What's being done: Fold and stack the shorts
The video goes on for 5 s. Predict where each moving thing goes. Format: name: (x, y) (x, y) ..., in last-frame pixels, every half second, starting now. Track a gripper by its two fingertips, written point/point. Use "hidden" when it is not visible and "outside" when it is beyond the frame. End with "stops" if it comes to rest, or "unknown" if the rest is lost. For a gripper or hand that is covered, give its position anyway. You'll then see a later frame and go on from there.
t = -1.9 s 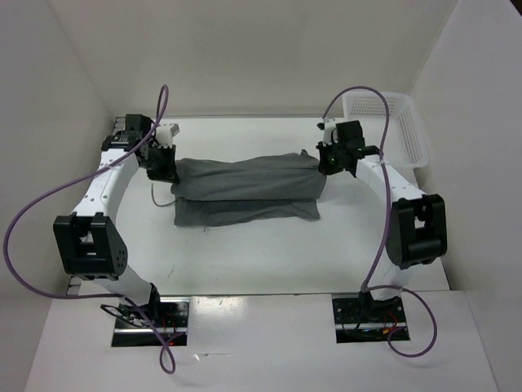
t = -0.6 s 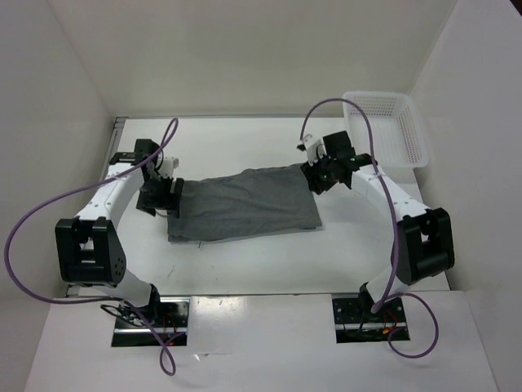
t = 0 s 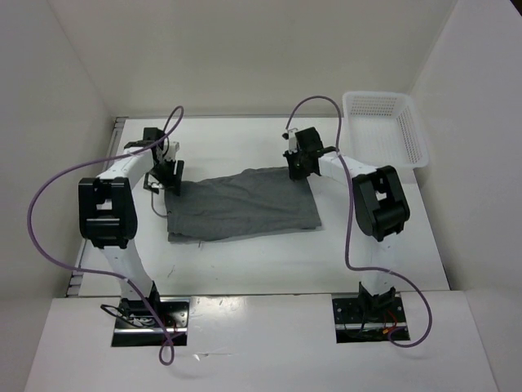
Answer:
grey shorts: (246, 205) (243, 198) (243, 191) stops
robot's left gripper: (159, 192)/(178, 193) (168, 189)/(176, 190) (179, 167)/(195, 169) (161, 168)/(186, 171) (178, 204)/(184, 204) (171, 211)/(188, 211) (171, 214)/(186, 214) (168, 216)/(184, 216) (171, 219)/(189, 219) (169, 208)/(189, 209) (170, 214)/(190, 214)
robot's right gripper: (291, 177)/(291, 177) (296, 167)/(296, 167) (296, 164)/(302, 163) (296, 206)/(310, 206) (296, 212)/(313, 216) (295, 220)/(309, 225) (303, 216)/(303, 216) (308, 209)/(308, 209) (309, 210)/(309, 210) (306, 206)/(317, 208) (299, 176)/(321, 176)

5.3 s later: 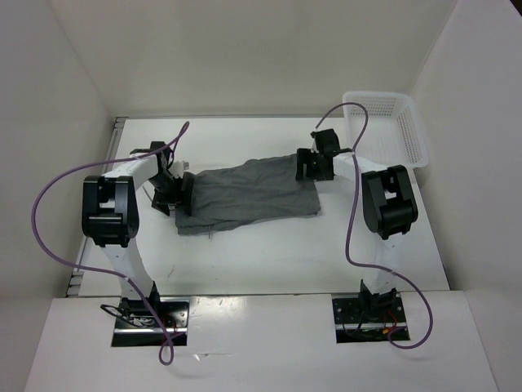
grey shorts: (245, 194) (246, 194) (250, 194) (246, 189) (235, 170) (253, 169) (265, 172) (269, 173) (272, 173) (280, 173) (281, 172)
robot's left gripper: (170, 214)/(190, 214) (173, 214)/(193, 213) (193, 219)/(193, 219) (185, 201)/(185, 201) (179, 169)/(179, 169) (219, 161)/(219, 161) (262, 161)/(262, 161) (263, 165)/(263, 165) (274, 171)/(277, 172) (286, 164)/(301, 176) (254, 142)/(274, 153)
robot's right gripper: (297, 178)/(317, 179) (303, 181)/(309, 181) (304, 181)/(310, 182) (310, 173)/(315, 173) (277, 174)/(282, 173) (268, 174)/(270, 174) (262, 174)/(264, 174) (287, 161)/(292, 161) (302, 173)/(306, 173) (323, 166)/(327, 167) (319, 143)/(333, 143)

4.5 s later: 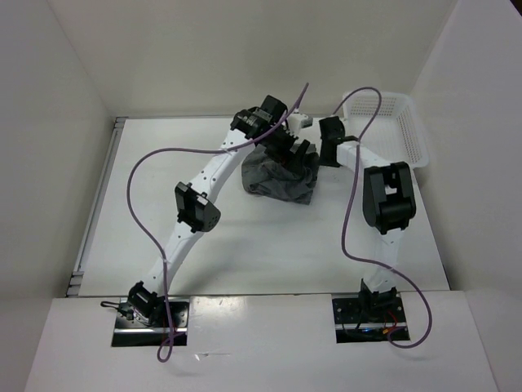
grey shorts: (281, 173) (281, 172) (281, 171) (281, 172) (280, 182) (279, 189) stops
robot's left gripper: (286, 163)/(302, 174) (249, 145)/(269, 155) (235, 183)/(255, 193) (243, 185)/(249, 188) (243, 199)/(243, 199) (231, 225)/(245, 232) (225, 174)/(240, 178) (242, 176)/(258, 183) (238, 174)/(255, 181) (232, 171)/(249, 178) (236, 175)/(252, 181)
robot's right gripper: (327, 164)/(332, 165) (315, 143)/(330, 144) (281, 166)/(298, 164) (287, 172)/(288, 172) (294, 186)/(294, 186) (298, 217)/(304, 205) (296, 186)/(308, 176) (298, 181)/(310, 181) (292, 180)/(303, 182) (293, 186)/(303, 189) (292, 179)/(299, 182)

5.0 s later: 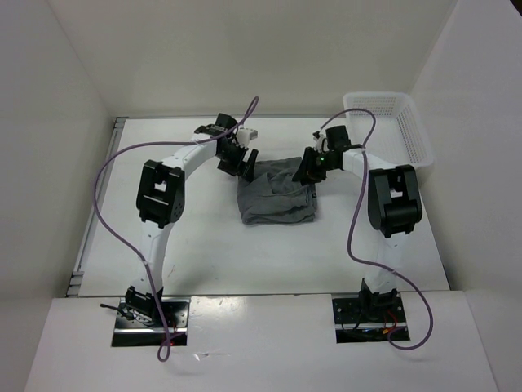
grey shorts: (277, 192) (282, 185) (282, 184) (279, 182) (279, 182) (278, 183) (276, 184) (278, 184) (278, 184) (278, 184) (280, 179)
robot's left gripper: (236, 176)/(253, 182) (250, 181)/(250, 181) (249, 178)/(249, 178) (247, 176)/(247, 176) (247, 176)/(247, 176) (246, 176)/(246, 176) (246, 177)/(246, 177) (241, 174)/(250, 177) (239, 151)/(253, 157) (244, 159)/(257, 165) (240, 159)/(250, 164)
robot's right gripper: (294, 179)/(298, 181) (294, 155)/(294, 155) (290, 148)/(304, 150) (300, 164)/(316, 164) (293, 182)/(308, 183) (297, 185)/(297, 185) (299, 212)/(299, 212) (306, 193)/(320, 186) (290, 176)/(305, 177) (285, 160)/(299, 164) (294, 159)/(294, 159)

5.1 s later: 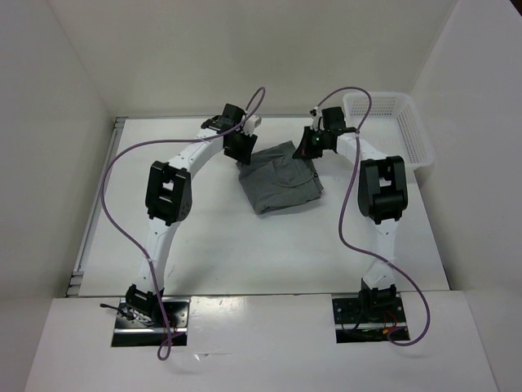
grey shorts: (280, 179) (274, 173) (269, 169) (268, 169) (268, 169) (269, 179) (269, 203) (269, 212) (270, 209) (273, 198) (279, 186)
robot's left gripper: (240, 160)/(249, 163) (237, 164)/(237, 164) (226, 162)/(236, 164) (219, 153)/(236, 158) (219, 173)/(236, 177) (222, 179)/(238, 182) (220, 187)/(237, 189) (212, 207)/(229, 206) (223, 209)/(232, 206) (237, 181)/(239, 181) (243, 173)/(243, 173)
robot's right gripper: (294, 157)/(294, 157) (292, 144)/(292, 144) (293, 141)/(311, 141) (298, 167)/(317, 167) (298, 170)/(315, 169) (303, 190)/(303, 190) (297, 201)/(313, 201) (285, 187)/(300, 181) (290, 188)/(293, 187) (293, 179)/(293, 179) (301, 165)/(301, 165)

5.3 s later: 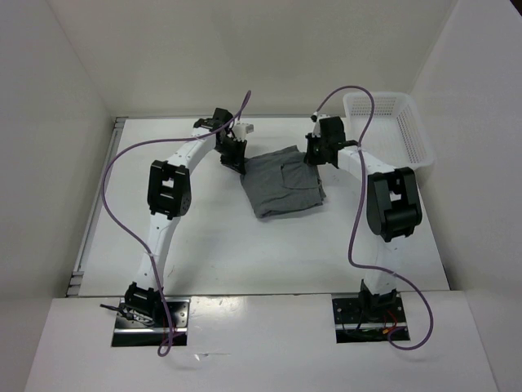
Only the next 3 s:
robot's left gripper: (244, 173)/(244, 173) (245, 170)/(246, 170) (247, 156)/(251, 158) (238, 144)/(254, 150) (171, 132)/(195, 135) (145, 167)/(171, 168) (143, 167)/(169, 168)
robot's right gripper: (307, 160)/(307, 160) (303, 160)/(324, 159) (311, 143)/(335, 141) (314, 148)/(339, 143) (365, 144)/(397, 141) (385, 170)/(420, 170) (389, 184)/(425, 186)

